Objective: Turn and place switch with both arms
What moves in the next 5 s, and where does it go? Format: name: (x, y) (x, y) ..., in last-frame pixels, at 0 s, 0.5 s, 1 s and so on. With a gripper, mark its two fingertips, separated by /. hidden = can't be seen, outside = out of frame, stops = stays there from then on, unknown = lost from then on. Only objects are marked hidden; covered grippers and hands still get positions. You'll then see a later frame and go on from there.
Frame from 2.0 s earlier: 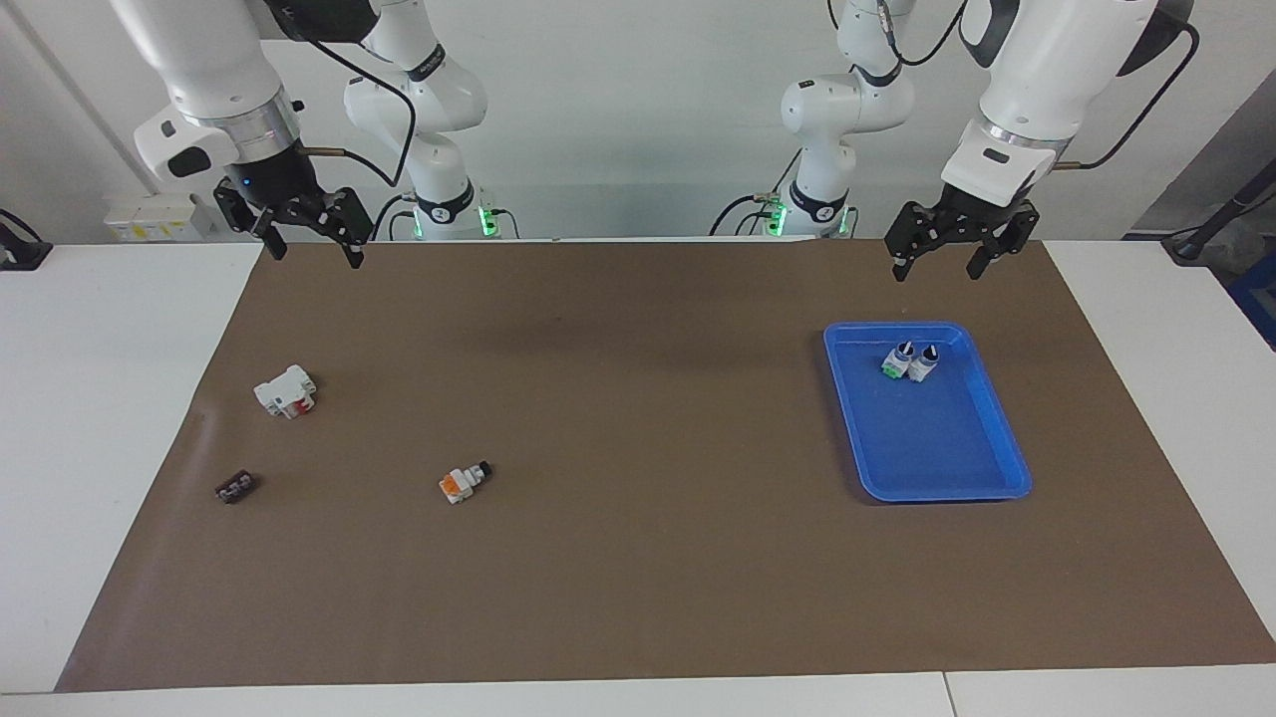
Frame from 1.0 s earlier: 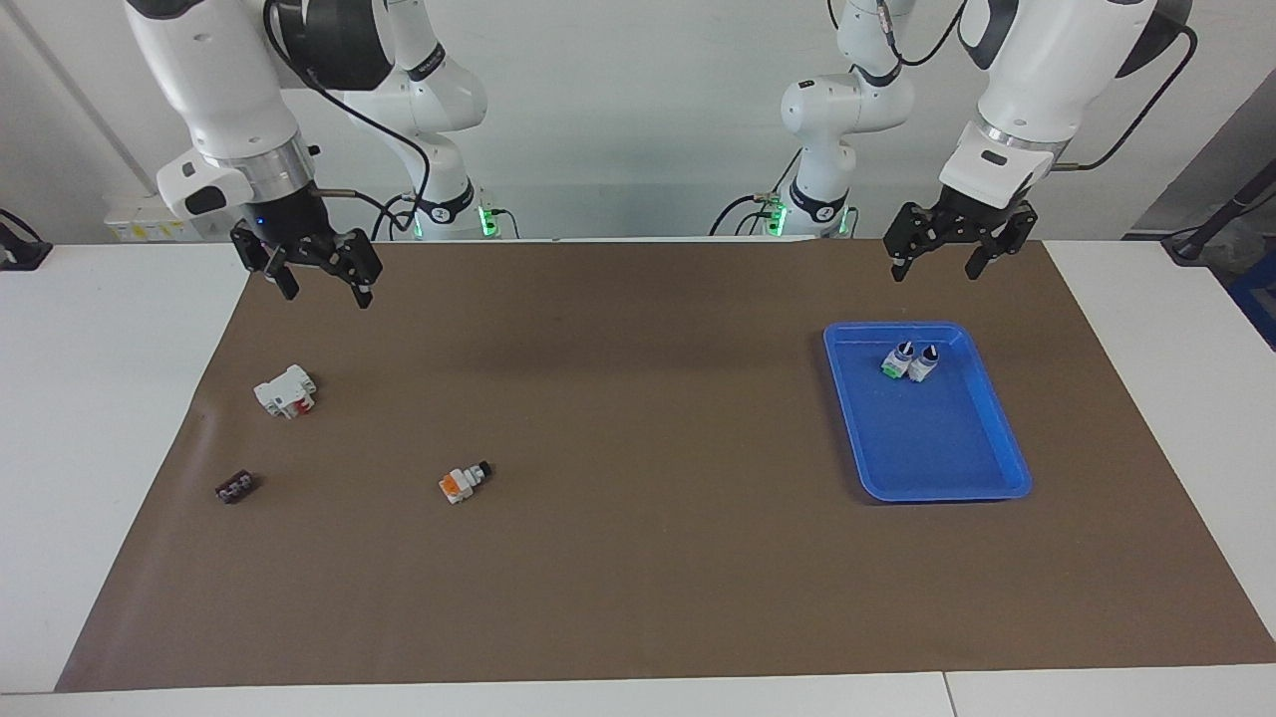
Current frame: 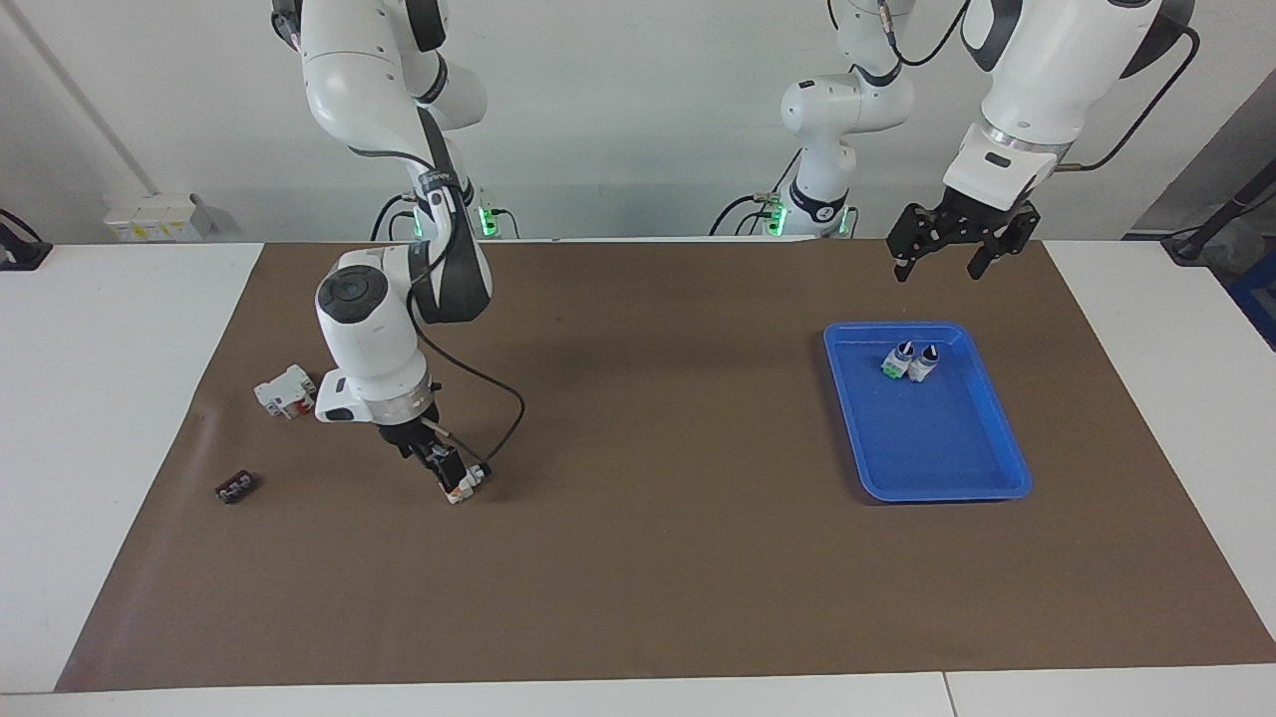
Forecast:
small white rotary switch with black knob: (465, 482) (465, 482) (467, 479) (498, 453) (606, 383) (694, 333) (723, 312) stops
robot's left gripper: (905, 276)/(973, 273) (904, 275)/(972, 272) (903, 275)/(971, 272) (900, 275)/(968, 272) (862, 267)/(922, 270) (803, 267)/(838, 269) (751, 278)/(766, 273) (748, 287)/(757, 282) (739, 293)/(746, 289) (743, 295)/(746, 293) (748, 300)/(753, 298)
robot's right gripper: (412, 456)/(452, 488) (443, 465)/(476, 499) (449, 478)/(465, 496) (481, 463)/(491, 481) (614, 379)/(618, 401) (692, 332)/(695, 356) (722, 314)/(727, 337) stops

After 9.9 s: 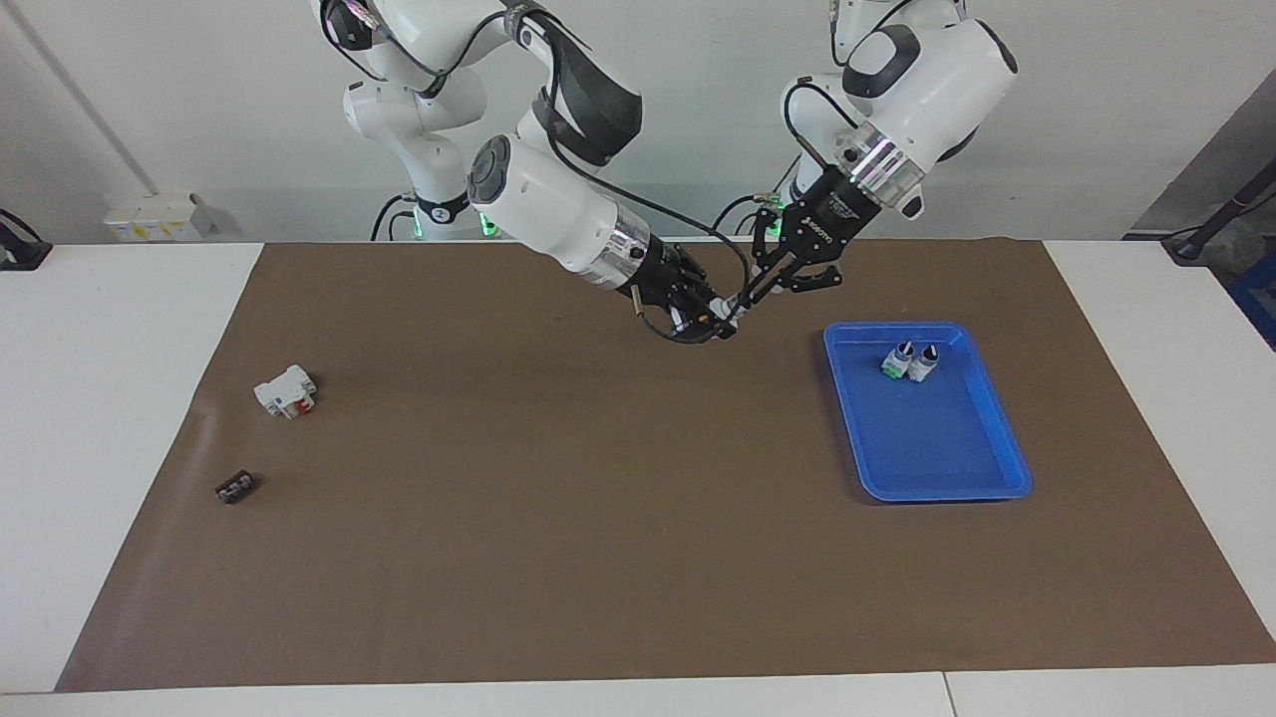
small white rotary switch with black knob: (726, 311) (728, 313) (734, 323) (742, 335) (743, 335) (754, 331) (780, 320) (819, 317) (857, 318) (884, 324) (891, 345)
robot's left gripper: (754, 300)/(749, 295) (757, 299)/(751, 295) (761, 303)/(755, 298) (767, 316)/(761, 312) (766, 317)/(761, 312) (775, 315)/(771, 310) (793, 304)/(791, 299) (834, 302)/(835, 298) (866, 302)/(870, 299) (897, 307)/(903, 306) (903, 328)/(909, 328)
robot's right gripper: (724, 311)/(730, 333) (727, 310)/(732, 332) (728, 308)/(733, 331) (664, 298)/(686, 337) (503, 361)/(556, 379) (374, 331)/(440, 344) (250, 265)/(325, 274) (249, 263)/(320, 273) (256, 259)/(327, 269) (268, 254)/(340, 262) (268, 254)/(340, 262)

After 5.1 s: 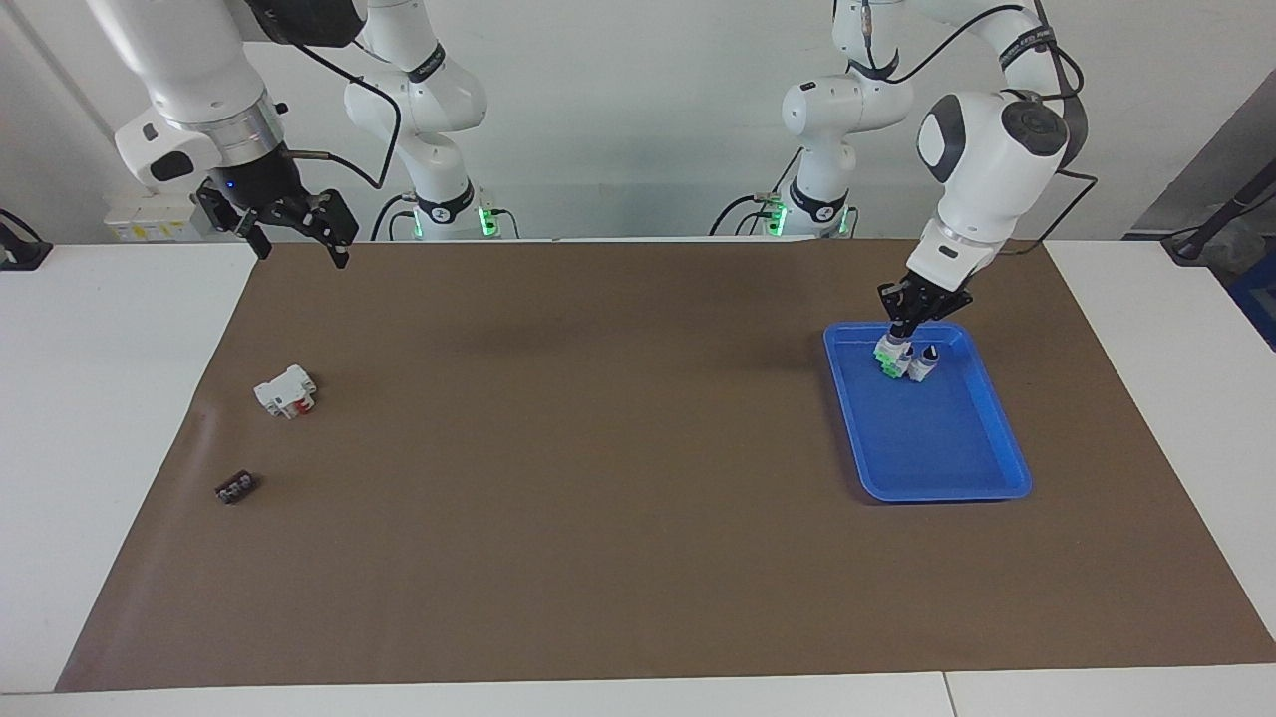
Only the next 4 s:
small white rotary switch with black knob: (891, 349) (875, 372) stops
robot's left gripper: (900, 333)/(906, 333) (884, 362)/(890, 363) (879, 361)/(893, 364) (918, 327)/(949, 334) (937, 275)/(972, 280) (940, 279)/(975, 280) (952, 284)/(984, 285) (939, 287)/(991, 289) (934, 290)/(1005, 291)

